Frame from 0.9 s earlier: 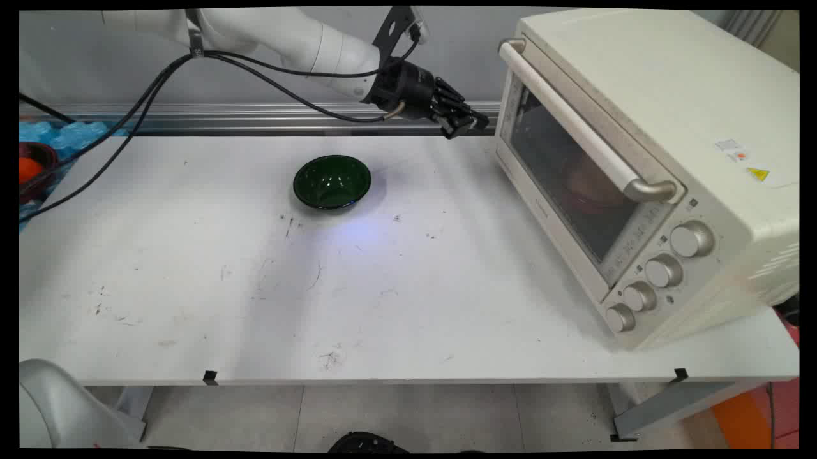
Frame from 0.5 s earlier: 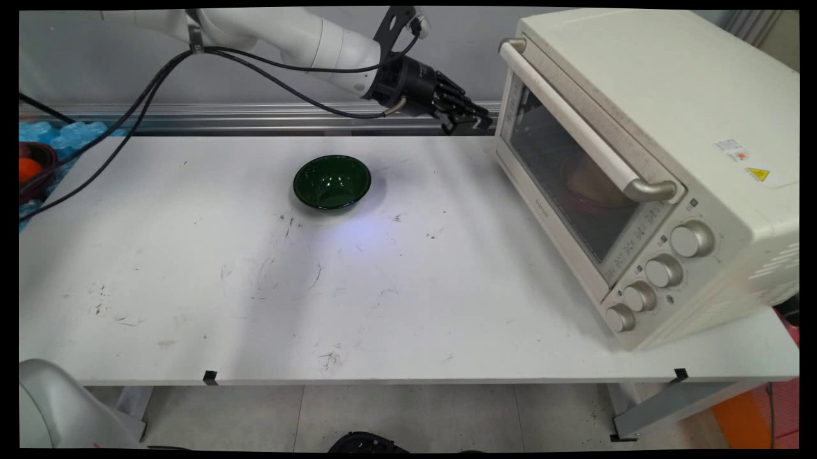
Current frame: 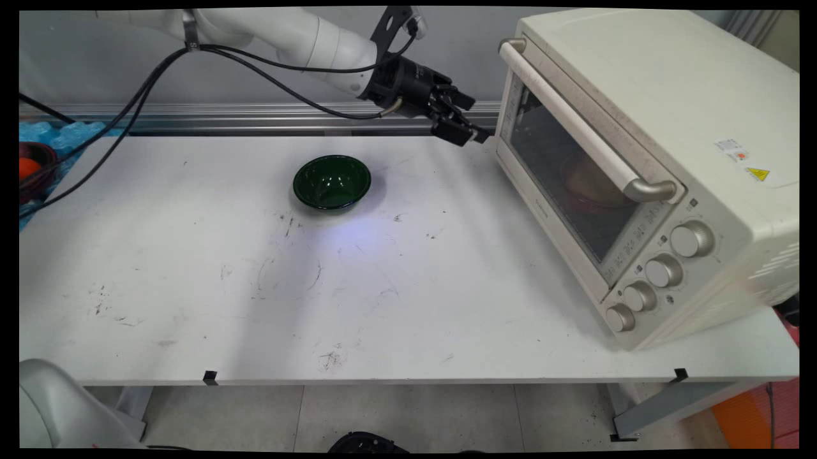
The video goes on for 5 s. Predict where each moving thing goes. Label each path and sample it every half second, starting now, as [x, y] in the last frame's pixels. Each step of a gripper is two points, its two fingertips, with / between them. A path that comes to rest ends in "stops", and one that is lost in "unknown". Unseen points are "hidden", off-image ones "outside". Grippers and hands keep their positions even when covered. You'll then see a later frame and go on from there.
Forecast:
black robot gripper: [486, 138]/[472, 105] [461, 142]/[447, 107] [420, 149]/[410, 111] [383, 152]/[375, 114] [389, 135]/[380, 98] [442, 110]/[430, 80] [495, 86]/[479, 61] [550, 78]/[531, 55] [590, 87]/[565, 62] [598, 92]/[573, 68] [591, 97]/[568, 74]

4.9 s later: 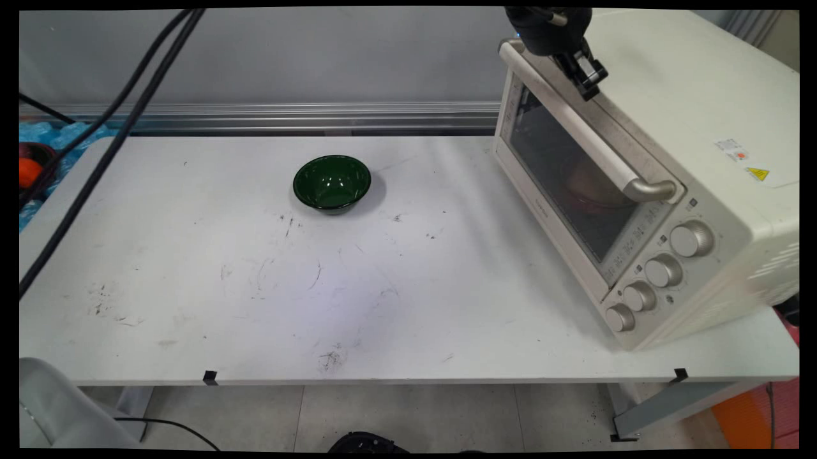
oven door with glass window and handle: [569, 162] [569, 162] [564, 164] [555, 169] [545, 175] [535, 180] [529, 186] [522, 192] [514, 198] [505, 205] [496, 211]
black robot gripper: [592, 96]/[569, 73] [582, 106]/[561, 83] [572, 113]/[552, 91] [553, 124]/[535, 101] [532, 138]/[516, 115] [514, 153]/[500, 129] [501, 165]/[489, 141] [488, 178]/[478, 152] [475, 189]/[467, 164] [460, 201]/[454, 175] [446, 210]/[440, 186]

